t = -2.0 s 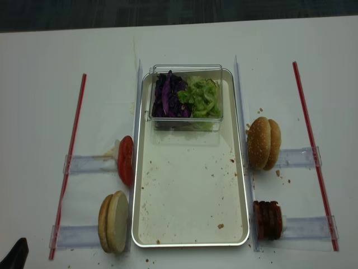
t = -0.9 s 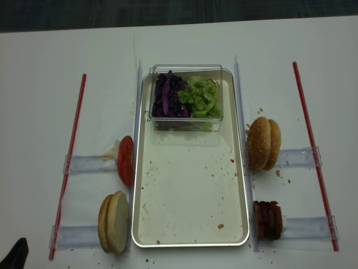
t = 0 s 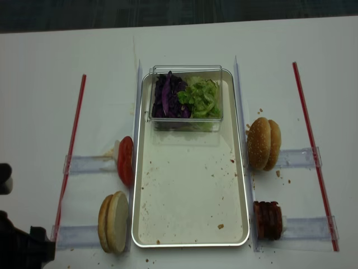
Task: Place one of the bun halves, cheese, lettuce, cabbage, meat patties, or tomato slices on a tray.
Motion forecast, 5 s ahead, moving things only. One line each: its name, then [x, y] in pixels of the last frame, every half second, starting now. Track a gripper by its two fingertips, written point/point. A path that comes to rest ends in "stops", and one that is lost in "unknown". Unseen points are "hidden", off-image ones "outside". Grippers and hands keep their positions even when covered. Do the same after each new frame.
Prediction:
robot's left gripper: [10, 215]/[43, 212] [11, 223]/[45, 220] [7, 183]/[41, 178] [37, 180]/[70, 177] [96, 196]/[130, 196] [101, 187]/[135, 187] [102, 178]/[135, 176] [110, 189]/[141, 189] [111, 190]/[139, 191] [108, 189]/[119, 190] [109, 189]/[117, 190]

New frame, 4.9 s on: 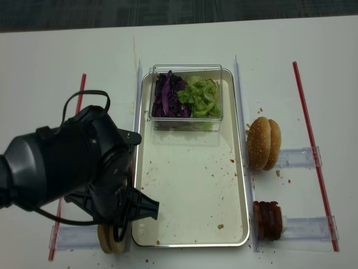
plain bottom bun half: [117, 222] [115, 214] [111, 201] [108, 195] [102, 188] [80, 180] [68, 176] [79, 170] [120, 152] [160, 134] [173, 143]
robot's left gripper: [109, 189]/[117, 190] [109, 181]/[116, 182] [98, 169]/[105, 169] [93, 165]/[101, 164] [88, 159]/[94, 159] [66, 152]/[71, 152] [54, 148]/[58, 148] [65, 144]/[70, 143] [102, 132]/[106, 131] [168, 105]/[171, 103] [178, 111]/[181, 109]

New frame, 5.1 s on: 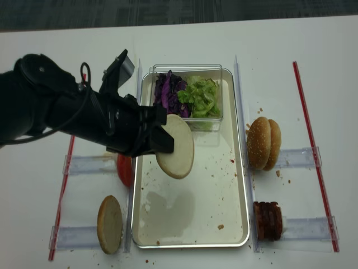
plain bottom bun half: [175, 146] [183, 159] [183, 163] [184, 167] [185, 171] [187, 176] [189, 181] stops
robot's left gripper: [182, 117]/[185, 116] [194, 130]/[197, 129] [194, 134]/[197, 133] [195, 136]/[199, 134] [186, 141]/[209, 129] [189, 139]/[212, 126] [193, 113]/[216, 98] [186, 102]/[209, 86] [137, 131]/[166, 126] [76, 148]/[109, 153] [57, 148]/[92, 150]

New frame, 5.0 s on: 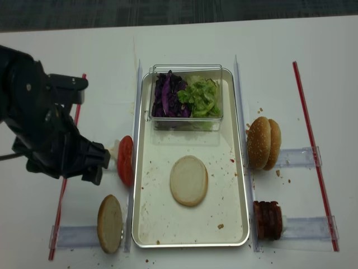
robot's left gripper: [57, 148]/[92, 150] [10, 147]/[46, 141] outside/[31, 163] outside/[20, 191] outside/[15, 200] outside/[4, 199] outside/[0, 201] outside/[7, 194] stops

